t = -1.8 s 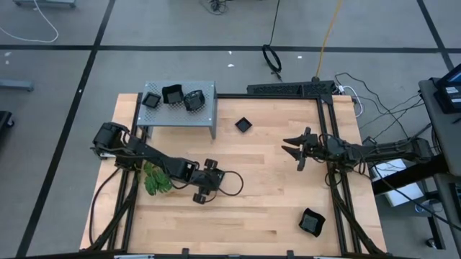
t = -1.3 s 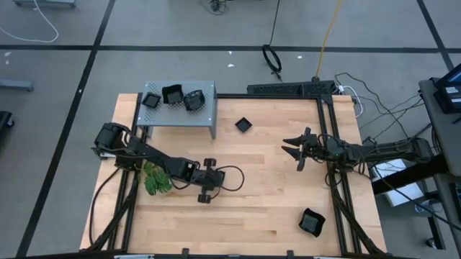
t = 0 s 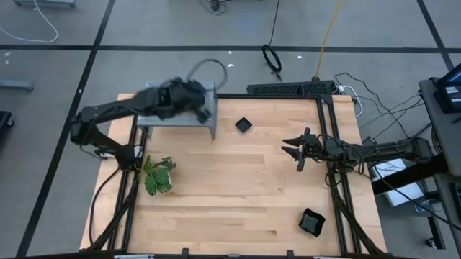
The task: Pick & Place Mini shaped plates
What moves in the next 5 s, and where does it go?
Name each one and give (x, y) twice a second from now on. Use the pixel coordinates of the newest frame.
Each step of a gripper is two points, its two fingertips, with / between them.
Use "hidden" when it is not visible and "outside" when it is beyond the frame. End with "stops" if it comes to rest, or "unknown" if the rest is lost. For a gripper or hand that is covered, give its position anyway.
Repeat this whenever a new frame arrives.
robot's left gripper: (205, 96)/(205, 96) (159, 86)/(159, 86) (154, 97)/(154, 97) (158, 96)/(158, 96) (156, 95)/(157, 96) (155, 98)/(157, 99) (155, 96)/(158, 98) (162, 85)/(169, 92) (207, 93)/(211, 103) (224, 112)/(228, 121) (237, 113)/(243, 123)

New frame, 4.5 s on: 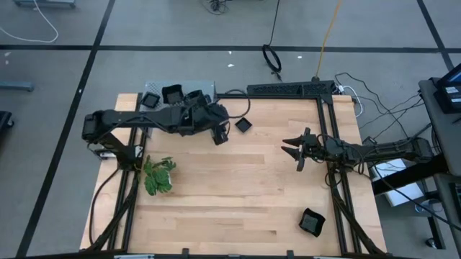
black curved plate: (312, 222) (312, 222) (312, 222) (312, 222) (312, 222) (312, 222) (312, 222) (307, 222) (294, 221) (255, 187) (227, 164)
robot's left gripper: (224, 112)/(228, 121) (237, 113)/(243, 123) (244, 118)/(249, 129) (245, 126)/(249, 138) (245, 131)/(249, 143) (243, 153)/(245, 167) (241, 162)/(242, 177) stops
robot's right gripper: (282, 146)/(283, 141) (282, 146)/(283, 141) (286, 141)/(286, 138) (288, 141)/(286, 138) (285, 159)/(287, 154) (304, 211)/(301, 206) (301, 218)/(296, 213) (303, 221)/(297, 216) (299, 221)/(299, 221) (248, 179)/(248, 179) (225, 161)/(225, 161)

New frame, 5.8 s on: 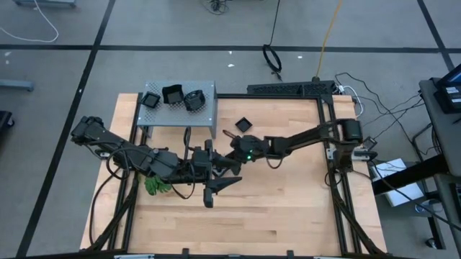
black curved plate: (219, 166) (219, 166) (219, 166) (219, 166) (219, 166) (219, 166) (219, 166) (219, 166) (218, 166) (220, 166) (227, 146)
robot's left gripper: (241, 164)/(242, 178) (240, 165)/(241, 179) (239, 158)/(241, 171) (230, 147)/(235, 157) (218, 156)/(220, 168) (209, 171)/(206, 181) (214, 172)/(211, 182) (212, 164)/(208, 173) (216, 168)/(209, 174) (214, 172)/(213, 173) (224, 167)/(224, 167)
robot's right gripper: (221, 160)/(224, 156) (249, 147)/(250, 142) (283, 135)/(283, 131) (285, 137)/(285, 133) (282, 143)/(283, 139) stops

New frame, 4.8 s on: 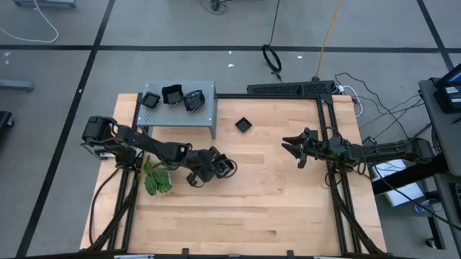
black curved plate: (222, 165) (233, 124) (198, 97) (175, 84) (171, 90) (172, 91) (172, 92) (172, 93) hidden hidden hidden
robot's left gripper: (216, 172)/(216, 172) (232, 136)/(232, 136) (205, 92)/(205, 92) (176, 88)/(176, 89) (170, 96)/(171, 96) (173, 97)/(173, 98) (173, 92)/(175, 100) (181, 79)/(185, 91) (192, 80)/(198, 89) (210, 79)/(216, 86) (219, 82)/(223, 88)
robot's right gripper: (282, 145)/(283, 140) (282, 145)/(283, 140) (282, 145)/(283, 140) (282, 145)/(283, 140) (282, 145)/(283, 140) (282, 145)/(283, 140) (282, 145)/(283, 140) (282, 145)/(283, 140) (282, 145)/(283, 140) (282, 144)/(283, 140) (287, 135)/(287, 132)

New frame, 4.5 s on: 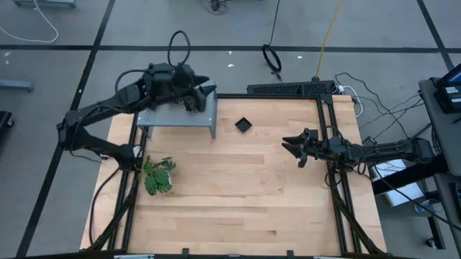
small black square plate: (243, 124) (243, 124) (243, 124) (243, 124) (243, 124) (242, 123) (242, 124) (242, 125) (241, 127) (235, 143) (233, 158)
robot's left gripper: (210, 79)/(216, 86) (219, 82)/(223, 88) stops
robot's right gripper: (282, 144)/(283, 140) (287, 135)/(287, 132) (279, 132)/(281, 128) (258, 126)/(263, 122) (238, 130)/(241, 124) (237, 128)/(242, 123) (234, 131)/(238, 126) (236, 130)/(240, 125) (239, 132)/(241, 129) (234, 144)/(234, 144) (234, 159)/(234, 159)

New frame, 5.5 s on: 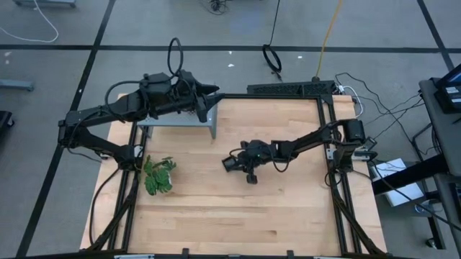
small black square plate: (230, 163) (230, 163) (230, 163) (230, 163) hidden hidden hidden (228, 130) hidden hidden hidden
robot's left gripper: (220, 87)/(224, 94) (221, 118)/(222, 127) (227, 142)/(226, 154) (230, 155)/(225, 164) (229, 162)/(223, 168) (229, 163)/(222, 168) (226, 166)/(226, 166) (232, 156)/(232, 157) (210, 111)/(210, 111) (172, 92)/(172, 92) (153, 93)/(154, 93)
robot's right gripper: (232, 168)/(231, 166) (235, 159)/(234, 153) (267, 130)/(268, 124) (286, 126)/(288, 121) (287, 132)/(289, 128) (287, 134)/(289, 129) stops

